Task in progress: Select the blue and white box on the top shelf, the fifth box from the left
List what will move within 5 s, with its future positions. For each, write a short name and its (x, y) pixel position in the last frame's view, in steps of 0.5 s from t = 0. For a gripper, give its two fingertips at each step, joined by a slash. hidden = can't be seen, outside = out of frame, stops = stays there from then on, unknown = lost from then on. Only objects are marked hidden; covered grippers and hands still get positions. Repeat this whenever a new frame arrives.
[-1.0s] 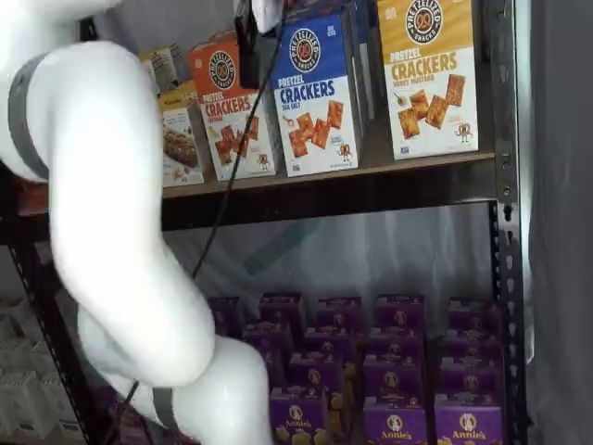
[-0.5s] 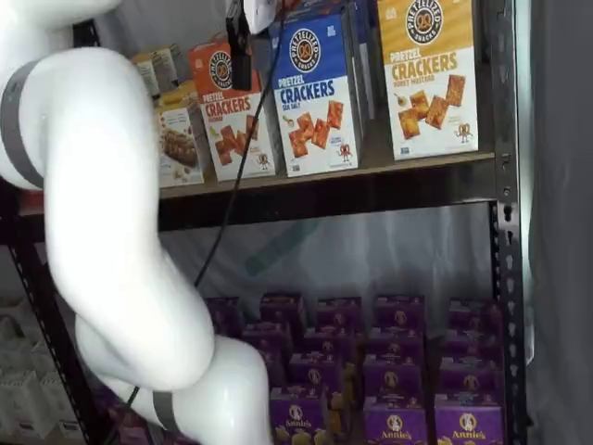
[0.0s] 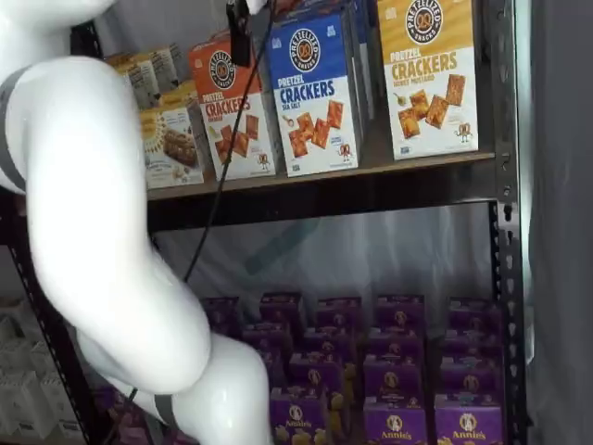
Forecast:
robot gripper: (241, 66)/(255, 54) (249, 49)/(260, 39) (271, 45)/(279, 36) (283, 47)/(290, 37) (286, 49)/(293, 38) (283, 42)/(292, 33) (290, 37)/(297, 30) (295, 38)/(301, 31) (296, 42)/(302, 34) (297, 45)/(302, 37) (293, 42)/(299, 35)

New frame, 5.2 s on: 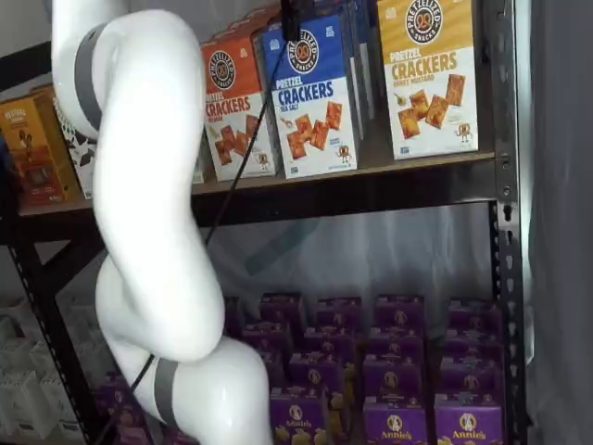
blue and white cracker box: (311, 95) (311, 95) (310, 95) (310, 96) (310, 96) (308, 97) (307, 98) (305, 99) (301, 101) (294, 105) (288, 114)
robot gripper: (291, 41)/(298, 34) (293, 42)/(299, 35) (297, 55)/(302, 46) (296, 60)/(302, 50) (296, 62)/(301, 52) (295, 63)/(300, 54) (293, 64)/(299, 55) (292, 64)/(298, 55) (287, 63)/(293, 54) (279, 64)/(286, 55) (271, 71)/(279, 62)

